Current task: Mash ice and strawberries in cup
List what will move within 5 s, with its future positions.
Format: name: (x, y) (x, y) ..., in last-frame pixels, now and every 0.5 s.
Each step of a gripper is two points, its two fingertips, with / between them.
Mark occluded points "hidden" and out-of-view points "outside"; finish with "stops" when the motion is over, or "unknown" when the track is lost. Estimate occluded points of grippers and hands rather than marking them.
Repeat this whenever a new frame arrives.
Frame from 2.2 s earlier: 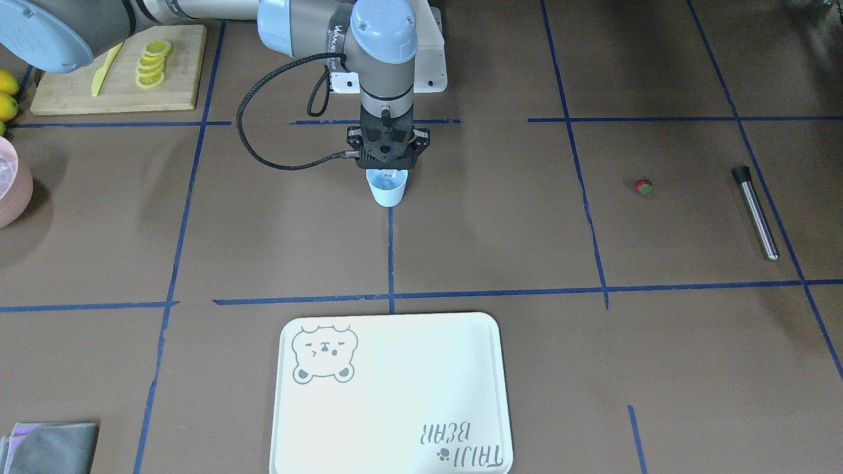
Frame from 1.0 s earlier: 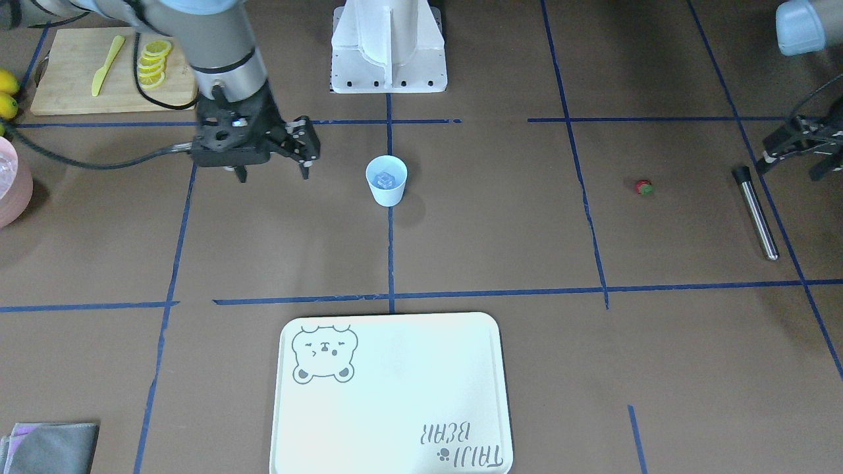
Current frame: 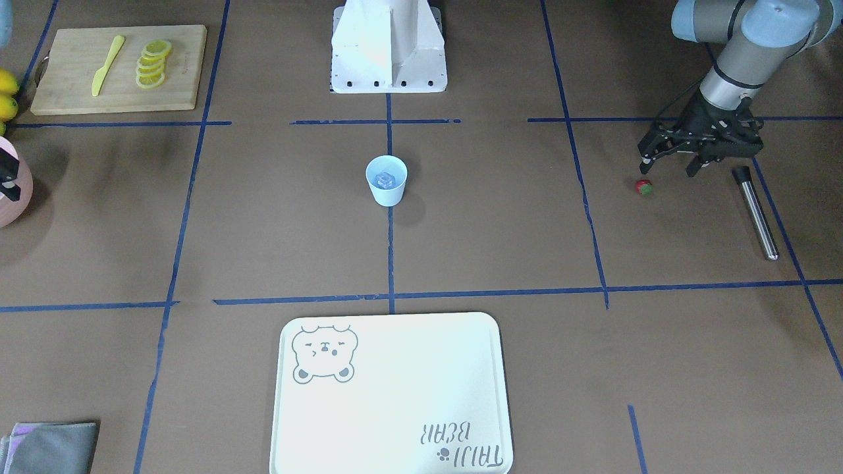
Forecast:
strawberry: (643, 187) (643, 187) (643, 187) (643, 187) (643, 186) (641, 181) (639, 176) (634, 170) (576, 157) (508, 150) (452, 151)
robot's left gripper: (685, 176)/(642, 173) (669, 184)/(627, 182) (661, 189)/(621, 187) (659, 189)/(621, 187) (656, 190)/(623, 189) (649, 192)/(628, 191) (642, 188)/(628, 187) (632, 172)/(618, 171) (579, 161)/(562, 161) (517, 151)/(499, 152) (450, 152)/(432, 153)
robot's right gripper: (21, 197)/outside outside outside outside outside outside outside outside outside outside outside

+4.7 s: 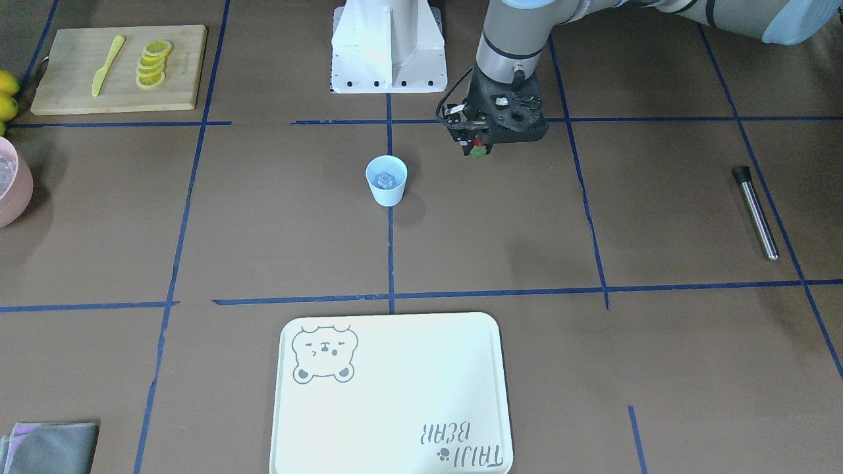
strawberry: (478, 147) (432, 154) (389, 161) hidden hidden hidden hidden (393, 180) stops
robot's left gripper: (484, 152)/(467, 153) (425, 156)/(408, 157) (385, 169)/(368, 170) (390, 171)/(374, 173) (392, 170)/(376, 171) (392, 167)/(372, 168) (407, 159)/(361, 161) (419, 138)/(370, 140) (500, 147)/(451, 146) (631, 158)/(578, 156) (740, 180)/(682, 178)

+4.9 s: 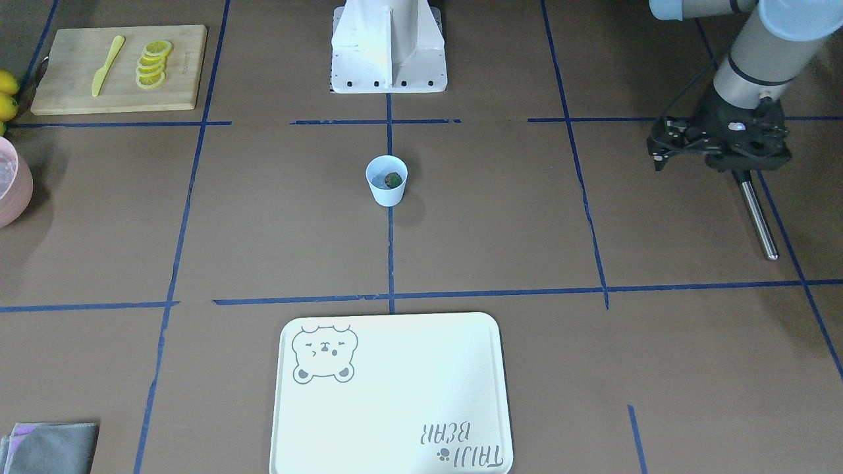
robot's left gripper: (715, 171)/(658, 169) (784, 209)/(730, 207) (813, 242)/(763, 241) (815, 248)/(771, 249) (812, 247)/(771, 251) (796, 246)/(755, 249) (791, 245)/(750, 247) (782, 244)/(742, 245) (779, 244)/(741, 245) (775, 245)/(743, 246) (771, 245)/(745, 246)

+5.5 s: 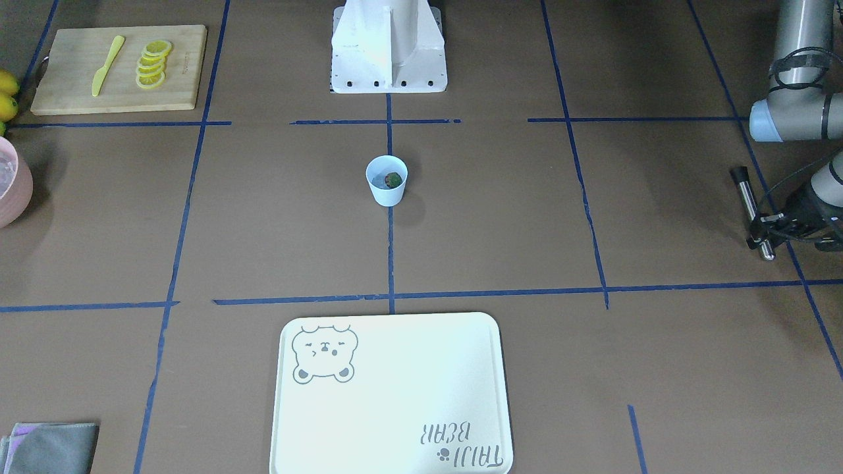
steel muddler with black tip: (753, 212) (750, 212) (749, 209) (723, 195) (673, 170) (623, 146) (560, 136) (483, 142) (421, 147) (412, 144) (403, 142)
robot's left gripper: (766, 246)/(748, 247) (763, 247)/(750, 247) (756, 245)/(744, 245) (760, 240)/(746, 236) (752, 231)/(734, 223) (673, 181)/(653, 171) (561, 135)/(542, 121) (469, 170)/(453, 156) (416, 141)/(403, 126) (404, 136)/(390, 122) (397, 138)/(383, 124)

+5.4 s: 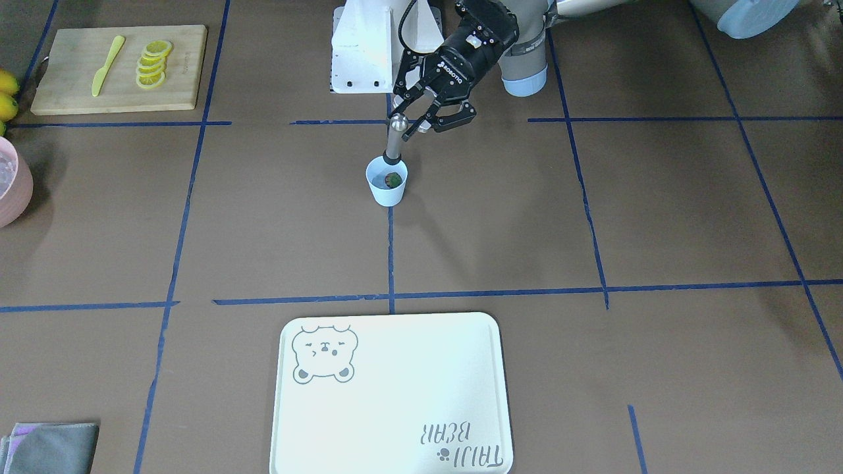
steel muddler with black tip: (395, 140) (399, 153) (396, 157) (393, 160) (391, 163) (391, 166) (391, 167) (390, 163) (387, 149) (385, 135) (397, 97)
robot's left gripper: (404, 144)/(389, 131) (405, 153)/(391, 141) (397, 157)/(382, 145) (394, 160)/(380, 149) (394, 164)/(380, 154) (393, 166)/(379, 156) (394, 167)/(380, 157) (394, 167)/(380, 157) (394, 164)/(380, 155) (389, 146)/(374, 135) (396, 72)/(379, 59)

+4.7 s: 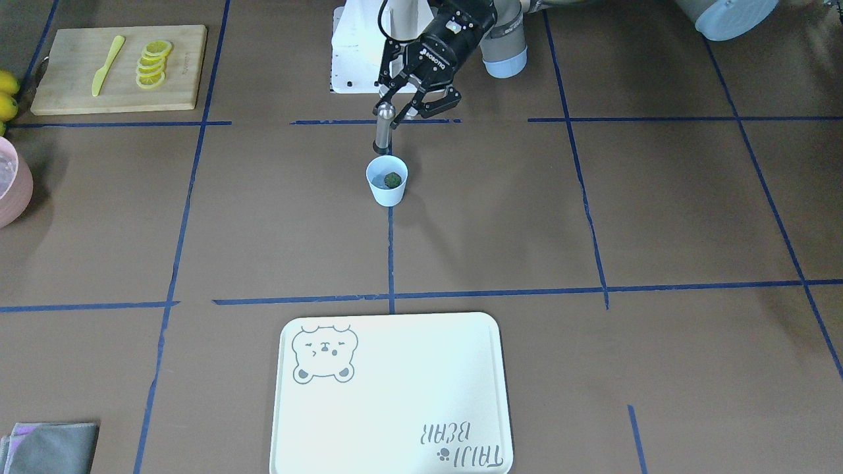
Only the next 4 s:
steel muddler with black tip: (383, 129) (408, 73) (484, 106) (566, 149) (634, 170) (683, 157) (721, 165) (750, 178) (760, 198)
robot's left gripper: (389, 125)/(373, 113) (418, 56)/(399, 43) (484, 120)/(462, 108) (587, 192)/(567, 183) (669, 202)/(651, 198) (709, 196)/(693, 197) (758, 206)/(742, 207) (772, 231)/(758, 231) (778, 239)/(764, 239)

